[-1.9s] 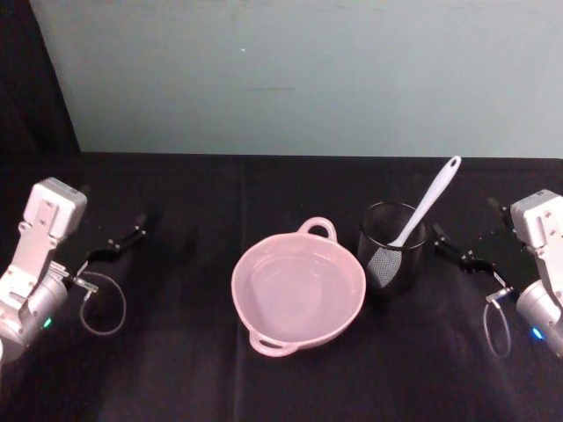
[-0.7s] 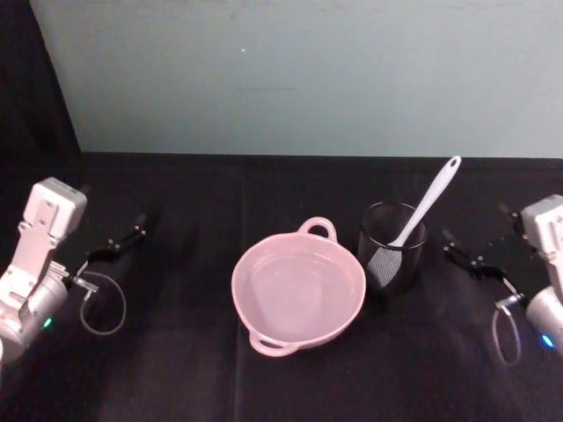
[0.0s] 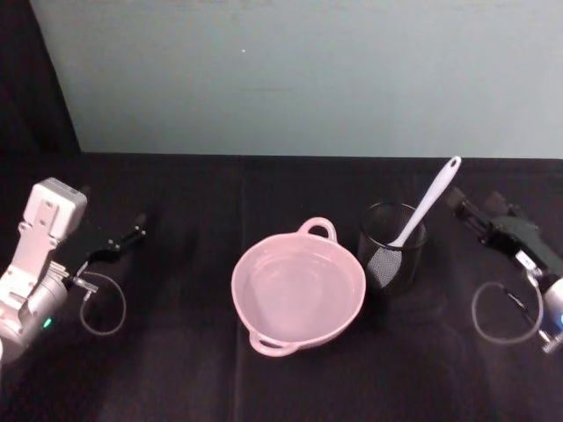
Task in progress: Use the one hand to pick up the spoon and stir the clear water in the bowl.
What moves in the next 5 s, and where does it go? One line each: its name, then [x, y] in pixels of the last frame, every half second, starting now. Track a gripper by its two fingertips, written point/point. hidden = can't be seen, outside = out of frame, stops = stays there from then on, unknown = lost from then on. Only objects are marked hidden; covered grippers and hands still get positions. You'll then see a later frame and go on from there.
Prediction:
light grey spatula spoon: [413, 222] [413, 222] [411, 220] [409, 218] [411, 201] [413, 179] [414, 162] [413, 164] [386, 157] [336, 199] [286, 240]
robot's right gripper: [449, 197]/[485, 200] [421, 185]/[444, 196] [422, 187]/[437, 192] [431, 183]/[435, 184] [430, 166]/[435, 164] [422, 124]/[428, 120] [423, 125]/[429, 121] [423, 126]/[429, 122] [393, 119]/[399, 115] [311, 158]/[317, 153] [287, 207]/[291, 202]

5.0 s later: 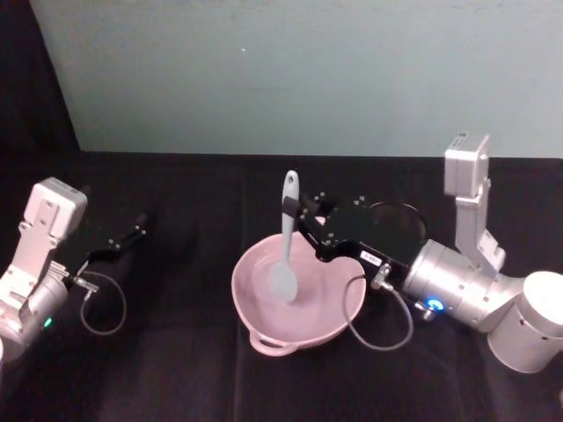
light grey spatula spoon: [286, 240] [302, 227] [315, 238] [274, 253] [309, 237] [333, 231] [294, 248] [281, 239] [319, 225] [318, 236] [284, 244]
robot's right gripper: [287, 207]/[291, 202] [305, 193]/[310, 189] [316, 206]/[321, 201] [274, 220]/[278, 215] [301, 200]/[306, 196] [339, 198]/[344, 194] [292, 222]/[297, 216] [277, 210]/[282, 205] [327, 190]/[332, 186] [329, 204]/[334, 199] [280, 219]/[285, 213]

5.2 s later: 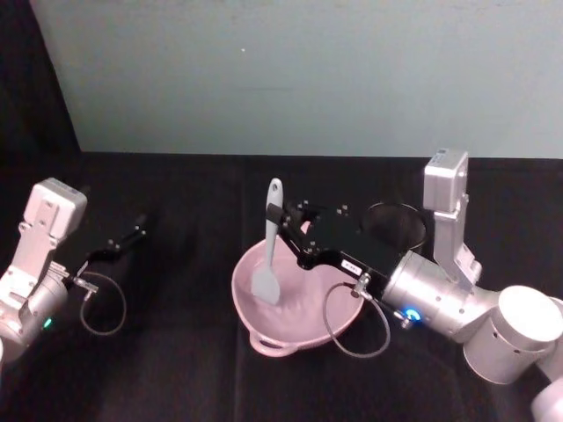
light grey spatula spoon: [268, 245] [304, 222] [293, 228] [281, 235] [282, 235] [320, 228] [306, 243] [295, 244] [306, 230] [333, 230] [305, 239]
robot's right gripper: [271, 213]/[276, 208] [309, 189]/[315, 185] [318, 207]/[323, 202] [274, 223]/[279, 217] [283, 204]/[288, 199] [334, 192]/[340, 188] [307, 214]/[312, 209] [271, 218]/[276, 213] [299, 200]/[304, 195] [340, 199]/[346, 194] [297, 222]/[303, 216]

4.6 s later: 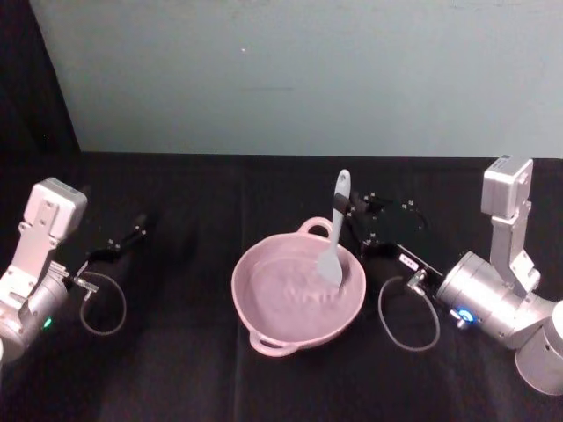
light grey spatula spoon: [334, 232] [297, 241] [291, 239] [326, 222] [312, 240] [283, 248] [287, 244] [315, 236] [300, 235] [305, 211] [359, 173]
robot's right gripper: [337, 203]/[343, 198] [288, 223]/[293, 217] [283, 207]/[288, 202] [333, 189]/[339, 185] [317, 211]/[322, 206] [273, 228]/[278, 222] [297, 201]/[303, 197] [316, 208]/[321, 203] [280, 225]/[286, 219] [310, 177]/[315, 172] [362, 135]/[368, 130]

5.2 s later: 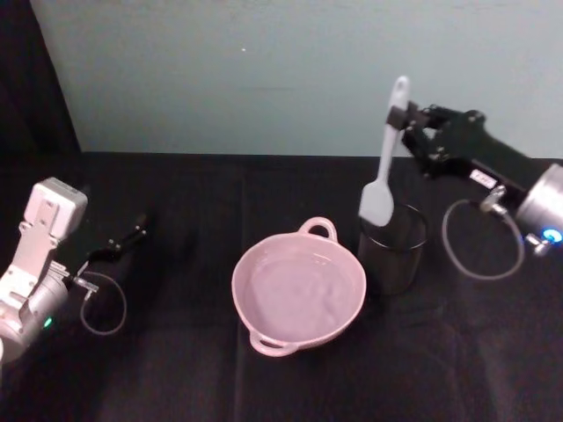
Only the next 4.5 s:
light grey spatula spoon: [384, 156] [414, 173] [408, 196] [405, 216] [417, 219] stops
robot's right gripper: [395, 117]/[401, 112] [424, 137]/[429, 133] [410, 172]/[415, 169] [422, 177]/[426, 175] [434, 192]/[451, 190] [431, 209]/[464, 201] [451, 217]/[499, 194] [453, 238]/[502, 217] stops

